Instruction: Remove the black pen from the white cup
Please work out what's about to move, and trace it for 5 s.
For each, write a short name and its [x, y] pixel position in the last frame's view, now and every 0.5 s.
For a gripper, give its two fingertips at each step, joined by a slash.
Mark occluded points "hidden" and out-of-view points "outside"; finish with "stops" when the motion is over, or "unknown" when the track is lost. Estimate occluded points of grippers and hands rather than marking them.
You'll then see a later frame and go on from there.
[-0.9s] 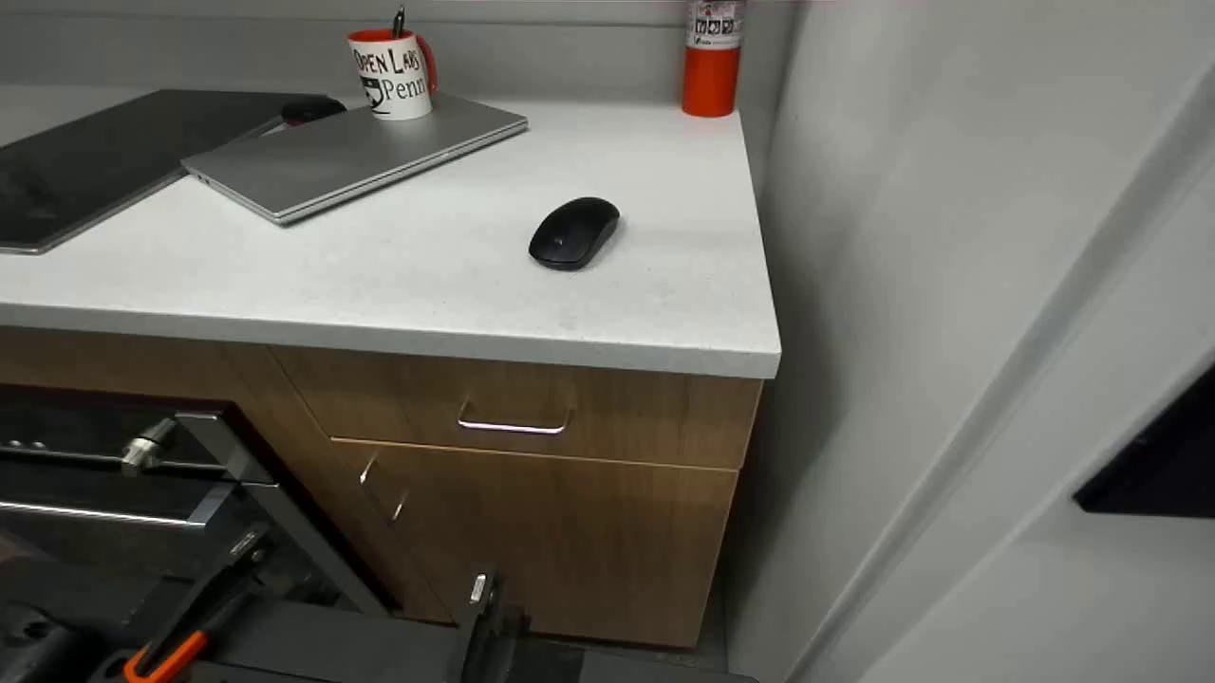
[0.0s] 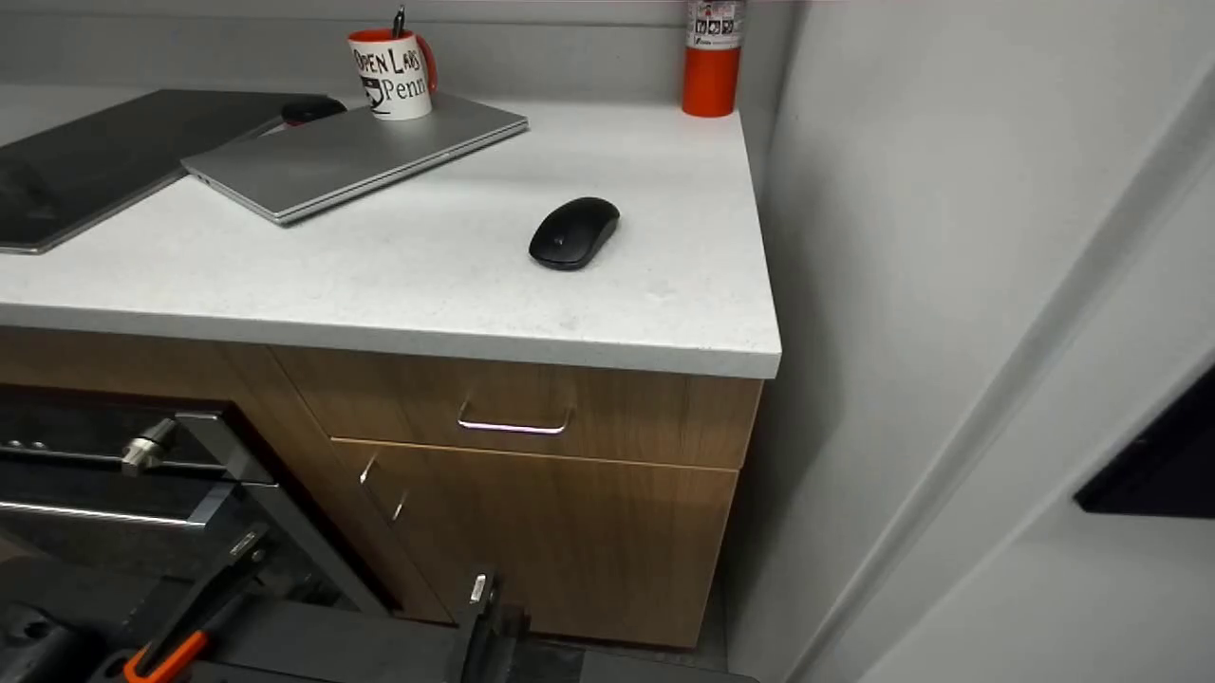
black pen: [393, 55] [393, 55] [393, 55] [393, 55] [393, 55] [393, 55] [393, 55] [393, 55] [391, 53] [386, 40] [370, 11]
black robot gripper: outside outside outside outside outside [382, 4]/[405, 5] [395, 32]/[410, 28] [395, 29]/[408, 24] [393, 25]/[404, 21] [395, 13]/[404, 13] outside

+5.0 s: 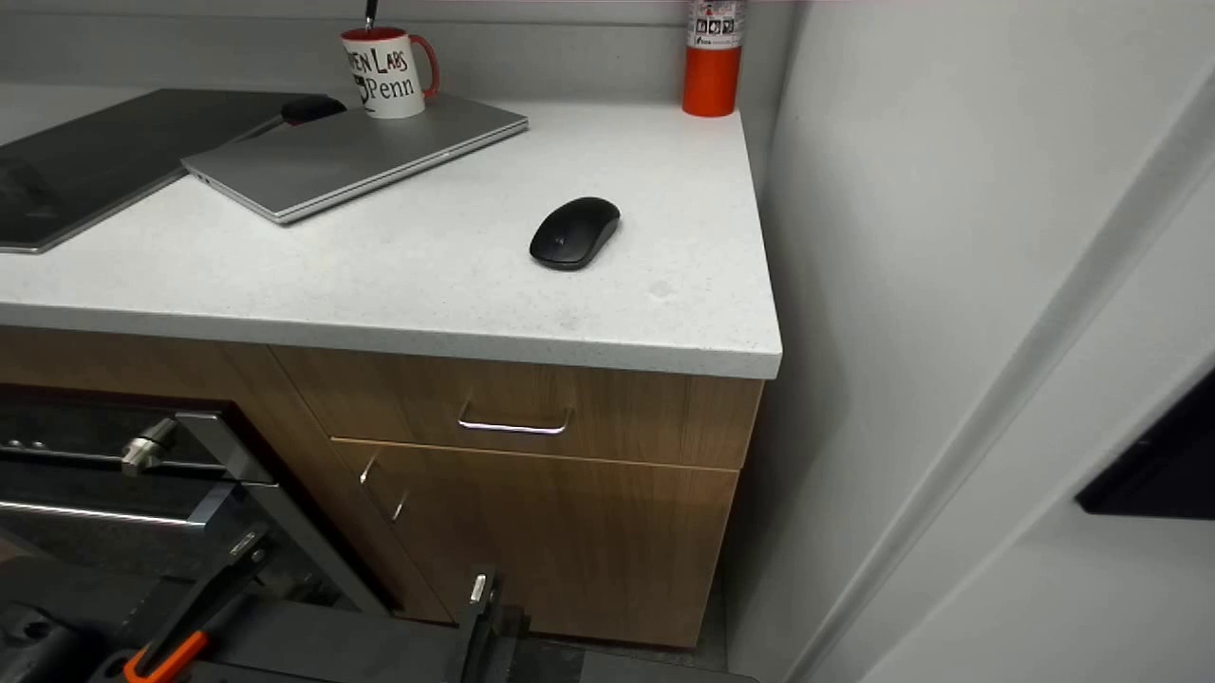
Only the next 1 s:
black pen: [370, 11] [441, 75] [511, 138]

